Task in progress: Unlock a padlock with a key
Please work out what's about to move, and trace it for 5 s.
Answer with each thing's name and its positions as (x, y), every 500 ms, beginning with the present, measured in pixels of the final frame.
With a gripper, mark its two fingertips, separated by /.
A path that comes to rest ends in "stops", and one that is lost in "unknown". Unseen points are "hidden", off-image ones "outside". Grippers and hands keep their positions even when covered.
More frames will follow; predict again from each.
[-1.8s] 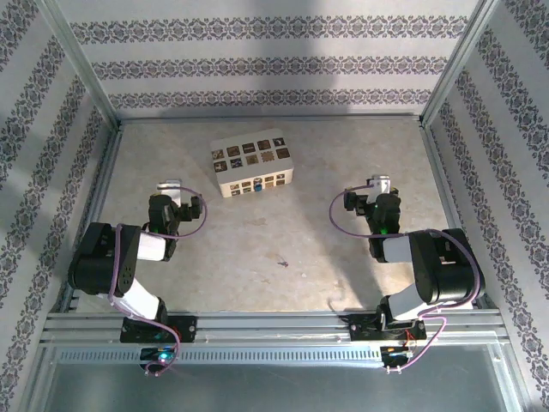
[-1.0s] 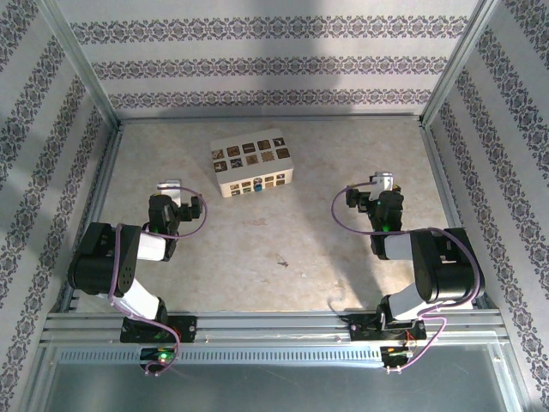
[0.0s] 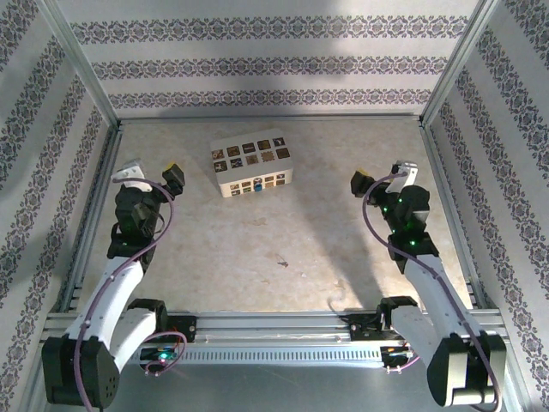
small metal key: (283, 264) (283, 264) (283, 264) (283, 264) hidden hidden hidden hidden (281, 215) (279, 215) (275, 215)
robot's left gripper: (143, 173)/(172, 163) (181, 206)/(202, 194) (202, 239)/(221, 225) (201, 237)/(220, 223) (199, 235)/(218, 221) (199, 235)/(218, 221) (199, 235)/(218, 221) (201, 229)/(219, 216) (222, 202)/(234, 193) (259, 205)/(268, 202) (255, 203)/(265, 196)
robot's right gripper: (359, 170)/(388, 173) (325, 209)/(348, 210) (287, 254)/(305, 249) (276, 262)/(287, 260) (279, 266)/(288, 264) (282, 266)/(288, 264) (285, 264)/(286, 264) (284, 257)/(284, 257) (280, 226)/(280, 226) (279, 216)/(279, 216) (281, 219)/(281, 219)

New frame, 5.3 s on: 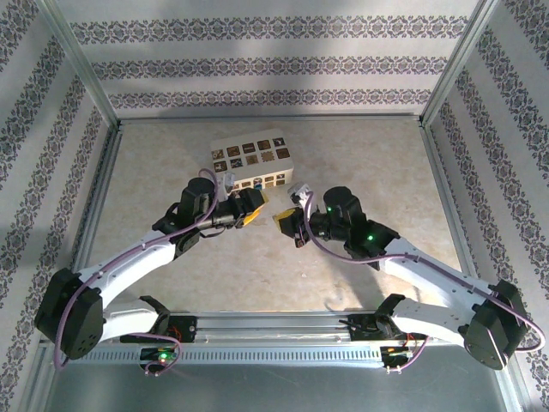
small metal key: (273, 215) (267, 216) (264, 217) (262, 213) (258, 203) (254, 193) (252, 191) (251, 191) (250, 190) (274, 199) hidden
robot's left gripper: (260, 209)/(268, 199) (267, 215)/(272, 204) (269, 213)/(272, 207) (269, 208)/(269, 208) (249, 189)/(249, 189) (251, 176)/(251, 176) (252, 175)/(252, 175) (252, 175)/(252, 175) (247, 171)/(250, 175) (232, 166)/(246, 165) (254, 160)/(275, 160)
robot's right gripper: (275, 219)/(275, 219) (269, 224)/(269, 224) (265, 223)/(265, 223) (266, 220)/(266, 220) (269, 220)/(277, 208) (262, 203)/(268, 194) (252, 199)/(256, 193) (250, 195)/(251, 193) (251, 195)/(251, 195) (274, 204)/(274, 204) (310, 222)/(310, 222)

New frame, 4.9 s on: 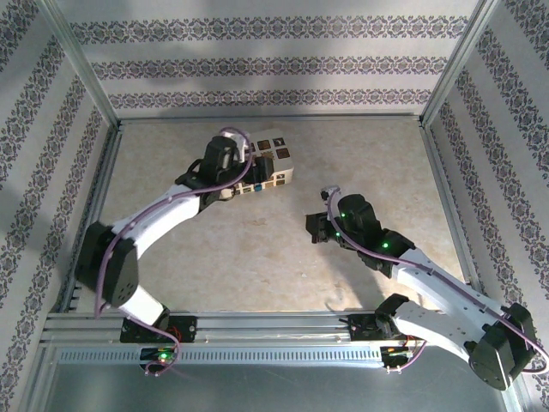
white box with picture tiles: (252, 162) (252, 162) (253, 163) (263, 179) (271, 185) (277, 187) stops
small blue padlock: (257, 186) (257, 186) (259, 186) (255, 203) (259, 209) (264, 212) (265, 211) (265, 211) (265, 211) (265, 211) hidden
robot's left gripper: (250, 161)/(271, 162) (267, 151)/(288, 154) (274, 153)/(294, 159) (281, 177)/(300, 187) (286, 194)/(305, 204) (300, 186)/(320, 197) (266, 172)/(288, 182) (228, 202)/(249, 207) (244, 215)/(259, 217) (253, 215)/(266, 218) (261, 208)/(271, 211)
robot's right gripper: (305, 218)/(305, 218) (317, 229)/(317, 229) (320, 230)/(320, 230) (329, 230)/(329, 230) (332, 232)/(332, 232) (333, 232)/(333, 232) (327, 232)/(327, 232) (301, 206)/(301, 206) (286, 203)/(286, 203) stops

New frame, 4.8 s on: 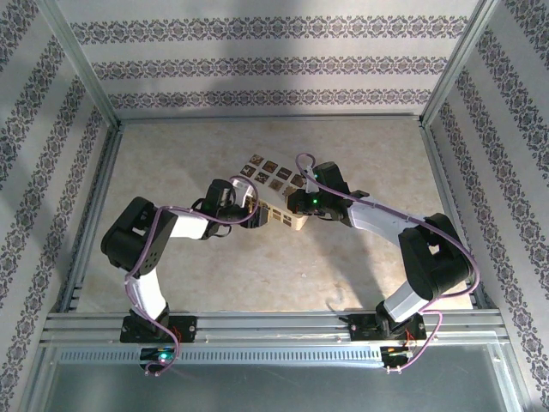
robot's left gripper: (258, 209)/(270, 212) (263, 209)/(273, 213) (268, 210)/(276, 212) (270, 209)/(275, 209) (274, 210)/(278, 210) stops
robot's right gripper: (286, 203)/(286, 203) (286, 203)/(286, 203) (287, 202)/(287, 202) (287, 202)/(287, 202) (294, 204)/(294, 204) (295, 238)/(295, 238) (289, 234)/(289, 234) (287, 228)/(287, 228) (283, 223)/(283, 223) stops

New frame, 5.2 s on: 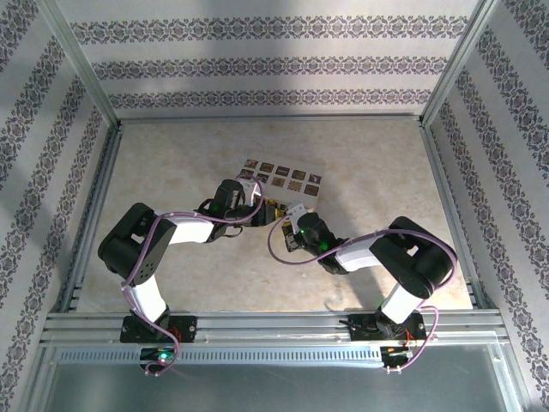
robot's right gripper: (284, 224)/(284, 224) (282, 223)/(282, 223) (280, 218)/(280, 218) (287, 230)/(287, 230) (282, 225)/(282, 225) (281, 225)/(281, 225) (281, 224)/(281, 224) (283, 222)/(283, 222) (282, 221)/(282, 221) (279, 217)/(279, 217) (279, 215)/(279, 215)

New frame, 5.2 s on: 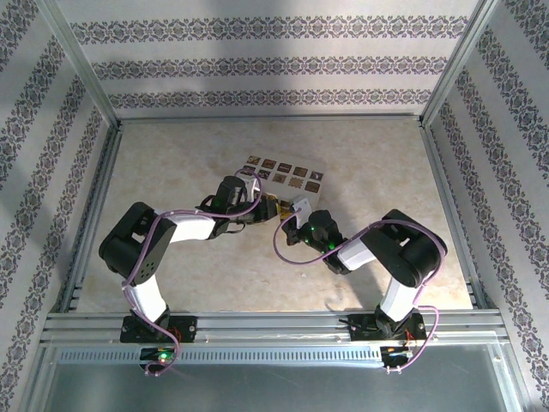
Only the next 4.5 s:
small metal key: (280, 213) (283, 220) (286, 225) (285, 225) (283, 225) stops
robot's left gripper: (277, 210)/(281, 209) (277, 220)/(284, 218) (252, 215)/(261, 212) (261, 218)/(267, 213) (270, 226)/(275, 221) (274, 226)/(278, 220) (279, 220)/(281, 215) (281, 217)/(281, 216) stops
robot's right gripper: (279, 216)/(279, 216) (282, 226)/(282, 226) (284, 229)/(284, 229) (283, 232)/(283, 232) (281, 230)/(281, 230) (280, 229)/(280, 229) (279, 228)/(279, 228) (281, 227)/(284, 228) (291, 233)/(304, 224) (288, 251)/(295, 230)

